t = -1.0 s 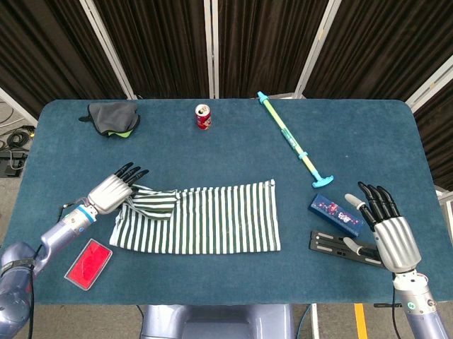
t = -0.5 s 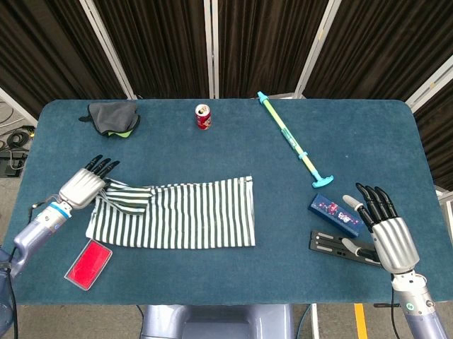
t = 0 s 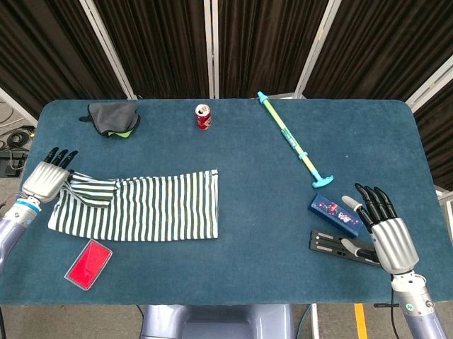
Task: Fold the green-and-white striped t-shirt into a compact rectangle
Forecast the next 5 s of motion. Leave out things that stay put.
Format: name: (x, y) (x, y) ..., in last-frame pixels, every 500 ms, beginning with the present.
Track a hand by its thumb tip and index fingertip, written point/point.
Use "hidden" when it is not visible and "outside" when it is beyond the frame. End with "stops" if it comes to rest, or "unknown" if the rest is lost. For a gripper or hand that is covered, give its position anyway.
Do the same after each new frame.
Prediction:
green-and-white striped t-shirt: (137, 208) (149, 207) (168, 208) (173, 208) stops
left robot hand: (72, 173)/(77, 151) (111, 167)/(118, 144) (166, 175)/(176, 153) (184, 177)/(195, 157) (195, 174)/(206, 154) (196, 181)/(211, 153) (192, 194)/(213, 155) (185, 204)/(206, 163) (186, 212)/(205, 172) (200, 215)/(219, 175) (205, 215)/(223, 174)
right robot hand: (342, 240)/(343, 197) (345, 239)/(347, 196) (348, 238)/(350, 194) (350, 237)/(352, 192) (351, 235)/(355, 191) (351, 235)/(355, 192) (351, 237)/(354, 194) (352, 238)/(356, 195) (354, 238)/(360, 194) (358, 237)/(364, 193) (359, 237)/(366, 193)

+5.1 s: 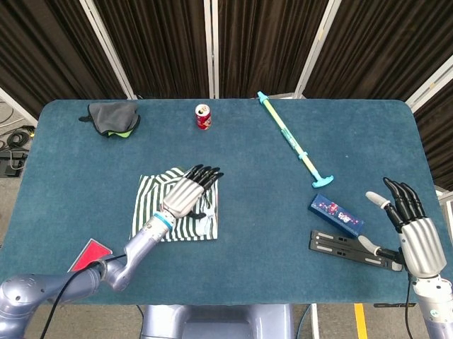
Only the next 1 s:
left robot hand: (205, 215)/(224, 174) (176, 200)/(187, 151) (92, 226)/(81, 174)
right robot hand: (359, 237)/(367, 193) (365, 236)/(377, 188) (376, 235)/(391, 184)

